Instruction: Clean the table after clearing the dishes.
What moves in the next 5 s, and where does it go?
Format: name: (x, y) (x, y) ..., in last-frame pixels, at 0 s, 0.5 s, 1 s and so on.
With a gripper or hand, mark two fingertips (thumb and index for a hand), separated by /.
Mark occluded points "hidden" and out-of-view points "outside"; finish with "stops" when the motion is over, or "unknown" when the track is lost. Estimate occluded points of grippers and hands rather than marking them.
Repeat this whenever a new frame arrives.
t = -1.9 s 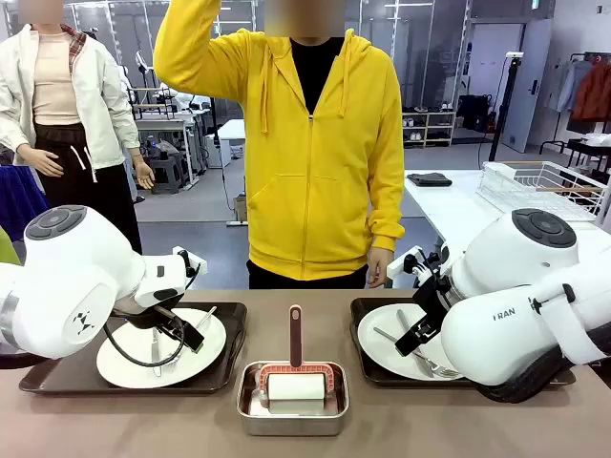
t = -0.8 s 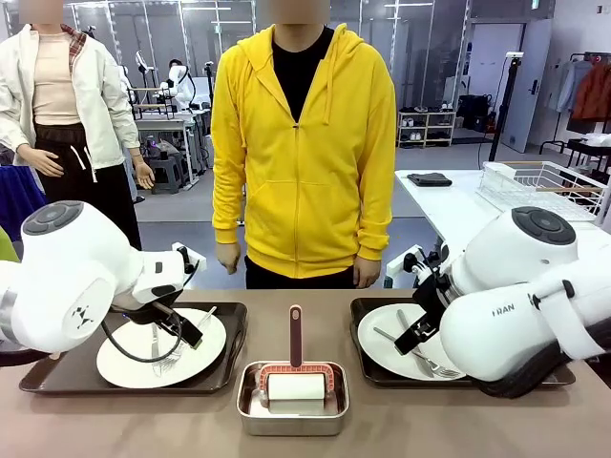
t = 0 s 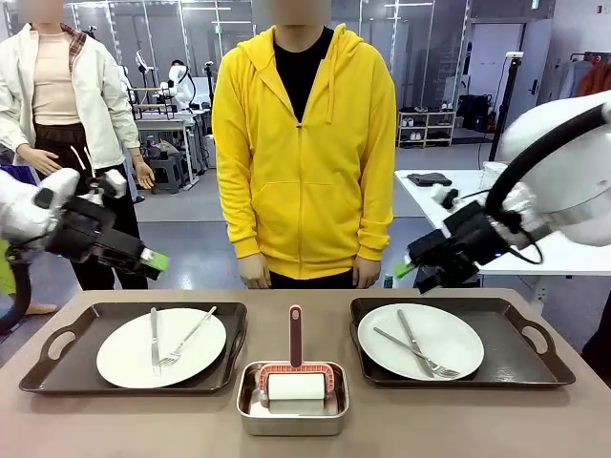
dark brown tray: (457, 343) (457, 343) (457, 343) (457, 343) (457, 343) (454, 337) (436, 310) (419, 284) (406, 256) (416, 225) (441, 203)
white plate: (420, 342) (420, 342) (420, 342) (420, 342) (420, 342) (418, 337) (410, 312) (401, 288) (398, 261) (416, 229) (443, 207)
silver fork: (418, 354) (418, 354) (418, 354) (418, 354) (418, 354) (417, 349) (411, 323) (404, 297) (402, 268) (418, 233) (448, 209)
silver knife: (414, 343) (414, 343) (414, 343) (414, 343) (414, 343) (413, 339) (405, 314) (397, 289) (394, 262) (412, 231) (441, 210)
hand on the left: (267, 283)/(264, 291) (243, 283)/(239, 290) (249, 284)/(245, 291) (259, 281)/(256, 289) (299, 275)/(300, 285) (340, 298)/(342, 313) (343, 283)/(345, 302) (345, 268)/(349, 290) (354, 251)/(361, 275) (392, 227)/(401, 245) (444, 214)/(439, 222)
hand on the right: (354, 282)/(359, 290) (356, 283)/(361, 291) (354, 283)/(359, 291) (364, 280)/(370, 287) (430, 272)/(441, 280) (509, 285)/(522, 297) (484, 266)/(494, 277) (458, 246)/(466, 257) (433, 225)/(439, 235) (415, 200)/(419, 207) outside
robot's left gripper: (167, 270)/(161, 276) (43, 279)/(40, 303) outside outside stops
robot's right gripper: (419, 292)/(394, 276) (536, 283)/(526, 248) outside outside outside outside outside outside outside/(601, 235) (477, 209)/(454, 196) (385, 208)/(366, 210)

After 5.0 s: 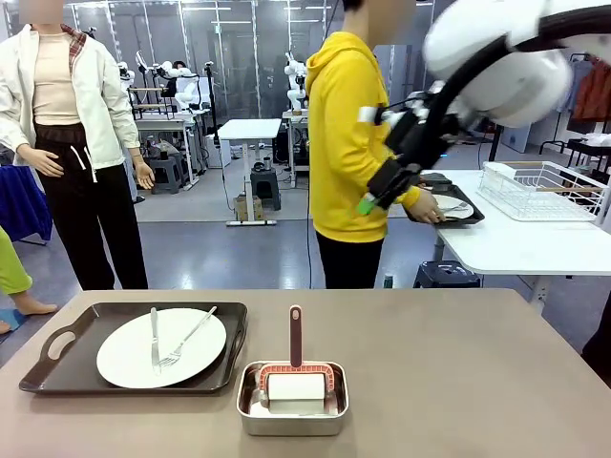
dark brown tray: (441, 203) (454, 202) (461, 202) stops
white plate: (443, 207) (454, 204) (465, 204) stops
silver fork: (448, 209) (459, 206) (470, 206) (470, 206) (467, 204) (450, 195) (434, 185) hidden hidden hidden hidden
silver knife: (441, 210) (453, 207) (464, 207) stops
hand on the left: (444, 214)/(439, 222) (461, 207)/(460, 216) (474, 209)/(470, 219) (469, 203)/(464, 209) (464, 201)/(461, 206) (447, 193)/(448, 197) (431, 184)/(434, 188) outside outside outside outside
robot's right gripper: (385, 208)/(366, 210) (318, 246)/(306, 260) (301, 273)/(293, 291) (303, 274)/(295, 291) (303, 274)/(295, 291) (296, 292)/(291, 309) (297, 309)/(292, 325) (296, 325)/(290, 342) (300, 335)/(295, 350) (298, 341)/(296, 350) (296, 344)/(295, 348)

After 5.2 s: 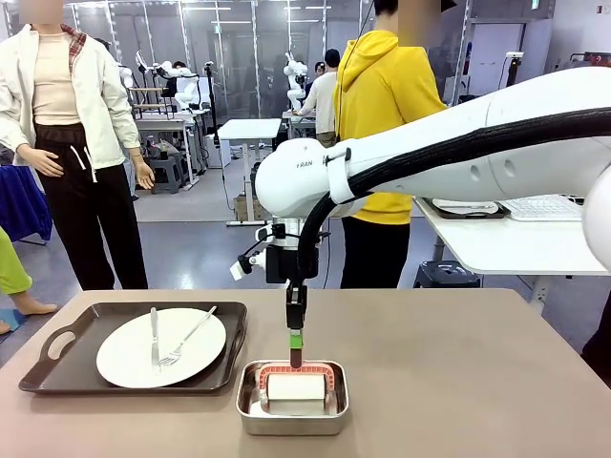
pink lint roller: (296, 366) (319, 324) (351, 313) (378, 311) (380, 312) (377, 309) (372, 322) (373, 329) (377, 336) (403, 337) (440, 338)
silver knife: (464, 207) (464, 207) hidden hidden hidden hidden hidden hidden (488, 164) (490, 173) hidden
hand on the left: outside (493, 178)/(491, 188) outside outside outside outside outside outside (492, 151)/(488, 161) (495, 156)/(490, 167) (472, 184)/(466, 193)
robot's right gripper: (296, 344)/(295, 348) (320, 296)/(319, 300) (365, 287)/(358, 289) (398, 290)/(389, 287) (399, 292)/(389, 289) (398, 293)/(389, 288) (392, 307)/(385, 302) (392, 319)/(385, 313) (398, 325)/(391, 319) (421, 326)/(414, 320) (460, 325)/(453, 320)

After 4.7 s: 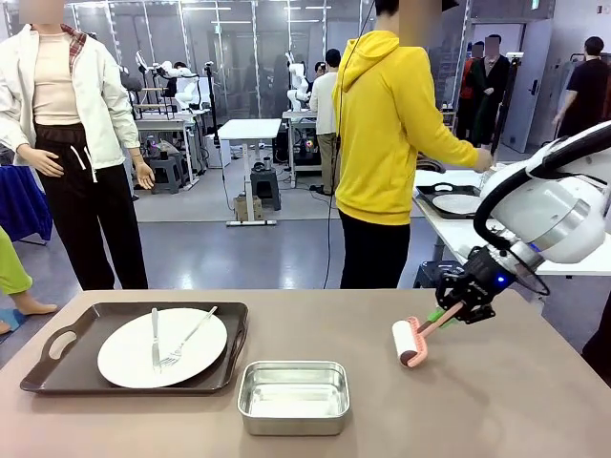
pink lint roller: (417, 337) (454, 339) (492, 339) (522, 338) (543, 319) (548, 309) (549, 309) (549, 308) (523, 290) (450, 301) (366, 321)
white plate: (465, 204) (465, 204) (462, 199) (454, 185) (461, 177) (470, 171) (474, 163) (533, 146) (574, 154) (576, 161) (571, 166)
dark gray cloth: (427, 165) (438, 165) (448, 173) (446, 171) (455, 163) (457, 160) (461, 155) (445, 167) (427, 171) (429, 171) (435, 171)
hand on the left: (493, 160)/(488, 171) (458, 199)/(452, 207) (460, 199)/(453, 204) (454, 181)/(449, 189) (456, 172)/(451, 183) (464, 168)/(458, 179) (469, 164)/(463, 174) (531, 146)/(523, 160) (570, 142)/(566, 156) (533, 162)/(530, 175) (482, 186)/(477, 198)
hand on the right: (420, 156)/(428, 161) (427, 156)/(433, 160) (431, 159)/(438, 165) (431, 157)/(438, 164) (436, 153)/(445, 159) (440, 153)/(448, 158) (446, 150)/(454, 155) (432, 160)/(439, 166) outside outside outside
robot's right gripper: (438, 326)/(431, 320) (473, 324)/(465, 320) (511, 323)/(503, 319) (542, 320)/(533, 317) (564, 297)/(555, 296) (565, 288)/(554, 287) (569, 288)/(559, 286) (569, 288)/(558, 286) (559, 281)/(549, 280) (466, 236)/(461, 239) (353, 271)/(351, 277)

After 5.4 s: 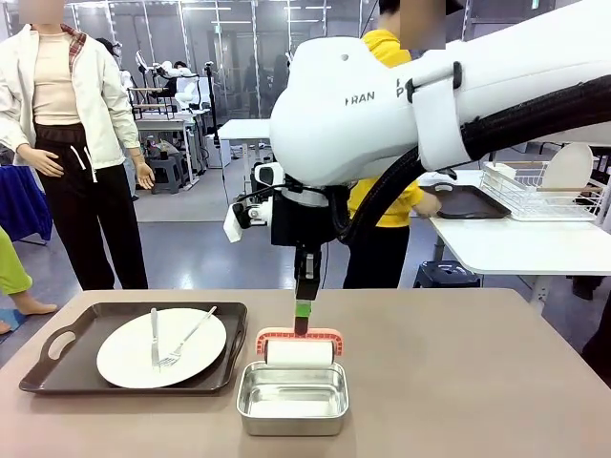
pink lint roller: (300, 337) (302, 342) (303, 347) (300, 359) (298, 364) stops
hand on the left: (440, 206)/(435, 217) (424, 218)/(425, 226) (409, 230)/(415, 236) (425, 221)/(431, 226) (408, 226)/(406, 232) outside (242, 258)/(237, 267) (253, 264)/(249, 273) (269, 273)/(265, 281) (271, 277)/(267, 284) (243, 282)/(238, 291)
hand on the right: outside outside outside outside outside outside (384, 259)/(389, 265) (383, 268)/(388, 275) (384, 281)/(389, 288) (394, 281)/(398, 288) (338, 285)/(344, 293)
robot's right gripper: (304, 306)/(304, 313) (304, 306)/(304, 314) (304, 312)/(304, 320) (302, 331)/(301, 338) (298, 340)/(297, 346) (300, 343)/(298, 351) (304, 323)/(299, 348) (305, 317)/(299, 343) (305, 316)/(300, 343) (305, 316)/(300, 343) (303, 303)/(295, 326)

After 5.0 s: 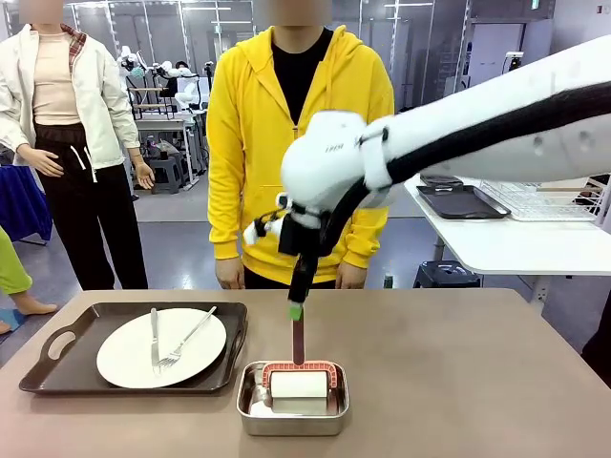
dark brown tray: (138, 348) (138, 348) (138, 348) (138, 348) (138, 348) (138, 348) (174, 327) (218, 300) (354, 260) (431, 216) (456, 196)
white plate: (161, 347) (161, 347) (161, 347) (161, 347) (161, 347) (161, 347) (193, 327) (233, 301) (364, 256) (428, 211) (444, 193)
silver fork: (186, 339) (186, 339) (186, 339) (186, 339) (186, 339) (186, 339) (215, 320) (251, 296) (379, 257) (434, 208) (446, 188)
silver knife: (155, 342) (155, 342) (155, 342) (155, 342) (155, 342) (155, 342) (186, 321) (224, 296) (351, 260) (425, 216) (447, 198)
hand on the left: (243, 282)/(238, 291) (238, 283)/(234, 292) (247, 284)/(243, 293) (245, 284)/(242, 293) (219, 263)/(222, 273) (113, 297)/(98, 309) (123, 291)/(108, 302) (162, 275)/(151, 282) (289, 257)/(284, 268) (406, 232)/(401, 244) (462, 217)/(457, 227)
hand on the right: (338, 285)/(344, 293) (347, 284)/(352, 292) (349, 284)/(354, 293) (353, 284)/(358, 293) (317, 266)/(316, 277) (253, 288)/(261, 309) (265, 285)/(275, 302) (296, 277)/(305, 284) (378, 229)/(389, 233) (398, 203)/(406, 206) outside
robot's left gripper: outside outside outside outside outside outside outside outside outside outside (156, 206)/(137, 227)
robot's right gripper: (303, 303)/(295, 326) (319, 280)/(303, 279) (381, 276)/(379, 249) (519, 283)/(525, 245) outside outside stops

